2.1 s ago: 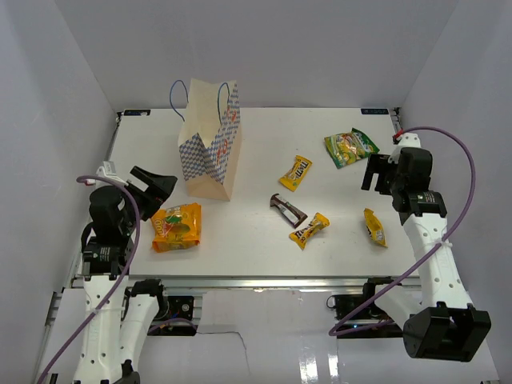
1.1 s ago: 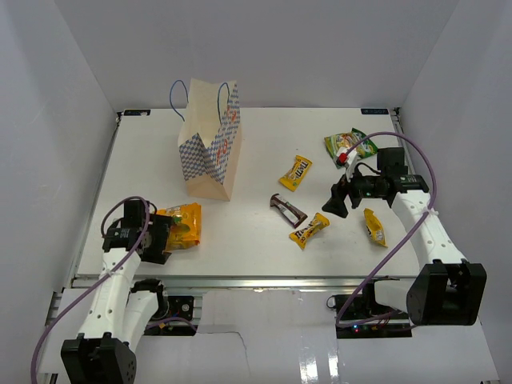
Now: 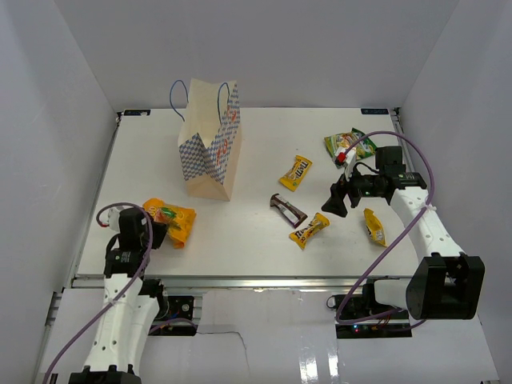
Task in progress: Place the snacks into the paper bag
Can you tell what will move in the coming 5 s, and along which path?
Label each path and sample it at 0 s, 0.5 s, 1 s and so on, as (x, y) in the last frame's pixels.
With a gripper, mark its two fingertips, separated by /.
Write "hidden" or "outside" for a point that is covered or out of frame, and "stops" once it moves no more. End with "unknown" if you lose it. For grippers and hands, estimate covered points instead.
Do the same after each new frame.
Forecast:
orange snack bag: (168, 222) (146, 158) (159, 90) (198, 89) (200, 95) (204, 118) (208, 138) stops
yellow M&M's packet: (309, 230) (309, 230) (309, 230) (309, 230) (309, 230) (309, 230) (309, 230) (309, 230) (308, 229) (305, 226) (249, 171)
robot's left gripper: (165, 224)/(165, 224) (147, 164)/(147, 164) (157, 100)/(157, 100) (192, 97)/(192, 97) (193, 101)/(193, 101) (190, 97)/(201, 96) (185, 94)/(209, 95) (169, 163)/(192, 161) (165, 184)/(186, 177) (170, 190)/(190, 183) (189, 203)/(205, 198)
robot's right gripper: (322, 208)/(332, 190) (321, 208)/(331, 190) (321, 208)/(331, 190) (321, 208)/(331, 190) (321, 208)/(331, 190) (320, 209)/(330, 192) (318, 216)/(325, 198) (319, 241)/(309, 216) (311, 241)/(303, 225) (309, 240)/(306, 235) (256, 155)/(256, 152)

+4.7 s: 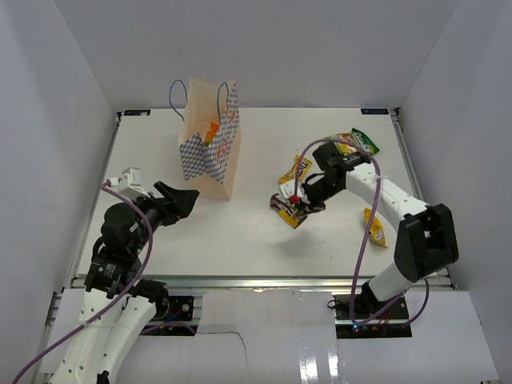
yellow M&M's packet: (298, 214) (209, 137) (184, 105) hidden hidden hidden hidden hidden hidden hidden hidden
brown chocolate bar: (288, 210) (288, 210) (288, 210) (288, 210) (288, 210) (288, 210) (287, 211) (274, 211) (256, 149) (210, 95) (201, 121)
robot's left gripper: (179, 197)/(197, 190) (192, 204)/(208, 199) (195, 207)/(209, 204) (201, 210)/(215, 204) (235, 226)/(252, 221) (267, 218)/(287, 207) (277, 214)/(292, 203) (270, 211)/(273, 210) (265, 162)/(267, 162) (187, 68)/(189, 67) (189, 100)/(207, 100)
robot's right gripper: (295, 215)/(294, 211) (216, 135)/(216, 131) (178, 99)/(180, 96) (185, 117)/(194, 100) (277, 139)/(296, 108) (327, 208)/(347, 190) (327, 209)/(348, 192) (328, 207)/(348, 190) (324, 195)/(343, 179) (316, 192)/(331, 176) (301, 170)/(317, 165)

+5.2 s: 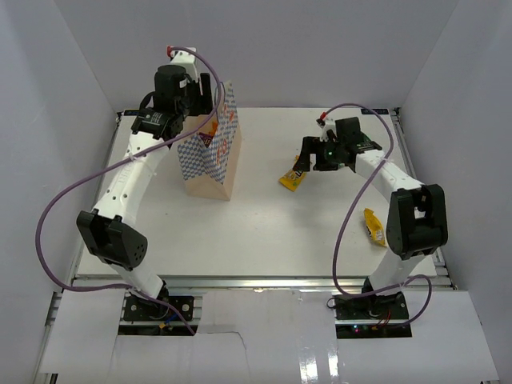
yellow M&M's packet: (295, 173) (297, 171) (301, 172) (281, 143) (222, 108) (193, 108) (199, 131) hidden hidden hidden hidden
yellow candy packet: (374, 227) hidden hidden (374, 227) (374, 227) (374, 227) (374, 227) (374, 227) (374, 227) (374, 227) (356, 212)
robot's left gripper: (186, 98)/(210, 98) (168, 123)/(196, 123) (163, 184)/(185, 178) (179, 211)/(198, 204) (186, 220)/(204, 214) (187, 220)/(203, 215) (191, 219)/(206, 214) (195, 217)/(210, 213) (201, 214)/(217, 211) stops
robot's right gripper: (294, 169)/(313, 168) (290, 170)/(312, 173) (297, 170)/(309, 171) (284, 149)/(287, 148) (204, 98)/(205, 94) (182, 99)/(186, 94) (184, 105)/(196, 88) (230, 114)/(245, 83) (352, 215)/(374, 202) (363, 230)/(382, 221) (358, 213)/(361, 212)

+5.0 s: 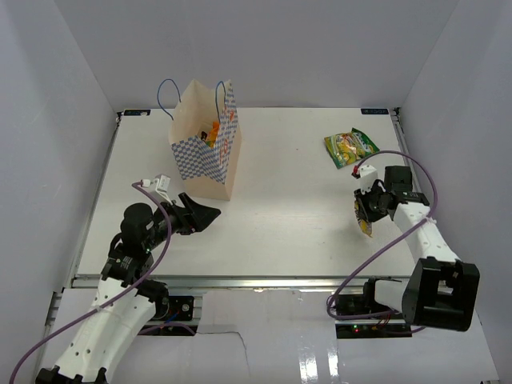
yellow candy packet: (363, 217) (272, 157) (190, 105) hidden hidden hidden hidden hidden hidden hidden hidden
green snack bag: (350, 148) hidden (350, 148) (350, 148) (350, 148) (350, 148) (350, 148) (349, 147) (346, 146) (332, 178) (315, 196)
robot's left gripper: (204, 212)/(219, 210) (202, 210)/(218, 209) (199, 210)/(214, 209) (200, 212)/(215, 210) (200, 212)/(216, 210) (205, 209)/(220, 207) (207, 210)/(221, 206) (210, 209)/(224, 204) (224, 211)/(237, 206) (261, 205)/(276, 202) (292, 202)/(308, 202)
robot's right gripper: (359, 215)/(363, 214) (275, 160)/(277, 156) (187, 105)/(189, 101) (186, 109)/(198, 93) (262, 89)/(282, 72) (357, 141)/(382, 146) (356, 141)/(377, 145) (350, 146)/(371, 148) (355, 146)/(361, 147) (345, 172)/(345, 172) (330, 189)/(330, 188)

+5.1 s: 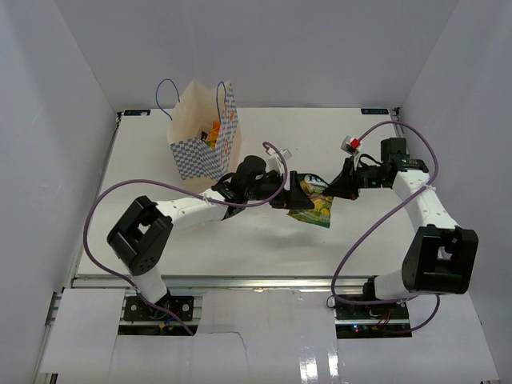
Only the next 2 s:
green snack bag: (311, 199) (302, 203) (256, 151) (206, 103) (199, 131)
robot's left gripper: (299, 204)/(313, 205) (301, 210)/(304, 211) (254, 155)/(259, 156) (184, 80)/(189, 80) (188, 100)/(211, 99)
robot's right gripper: (323, 191)/(323, 191) (311, 198)/(313, 193) (319, 177)/(327, 151) (321, 189)/(330, 167) (325, 188)/(338, 168)

